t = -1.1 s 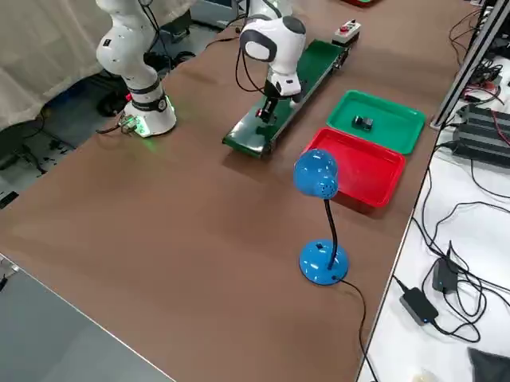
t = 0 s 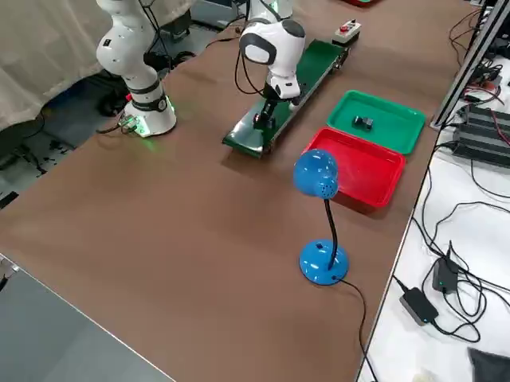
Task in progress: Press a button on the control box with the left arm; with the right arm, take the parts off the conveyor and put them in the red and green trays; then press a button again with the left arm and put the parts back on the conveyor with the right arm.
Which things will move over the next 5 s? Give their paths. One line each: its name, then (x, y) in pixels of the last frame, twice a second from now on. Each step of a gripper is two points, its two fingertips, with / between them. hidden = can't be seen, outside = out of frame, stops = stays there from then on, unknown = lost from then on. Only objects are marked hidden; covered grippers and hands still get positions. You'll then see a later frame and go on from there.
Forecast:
green-capped push button part: (363, 123) (363, 123) (363, 123) (363, 123) (363, 123) (363, 123) (363, 123) (363, 123) (362, 121) (362, 120) (346, 101)
robot's right gripper: (265, 125)/(269, 117) (287, 110)/(294, 95) (333, 99)/(340, 82) (355, 111)/(364, 94) (362, 116)/(372, 100) (361, 121)/(370, 104) (362, 123)/(370, 107) (362, 126)/(370, 111) (365, 125)/(369, 116) (364, 125)/(368, 117) (351, 108)/(355, 101)

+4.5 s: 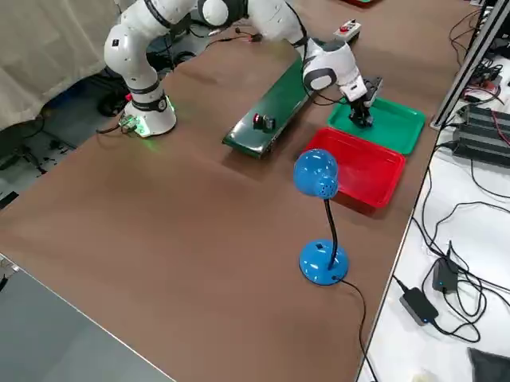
green-capped push button part: (362, 120) (346, 101) (331, 81) (320, 69) (315, 69) (310, 69) stops
robot's right gripper: (364, 125)/(368, 117) (351, 108)/(355, 101) (335, 81)/(339, 75) (314, 73)/(319, 67) (311, 65)/(316, 59) (309, 74)/(314, 68) (310, 75)/(317, 66) (325, 73)/(335, 60) (344, 60)/(358, 44) (300, 43)/(318, 23) (284, 29)/(302, 9)

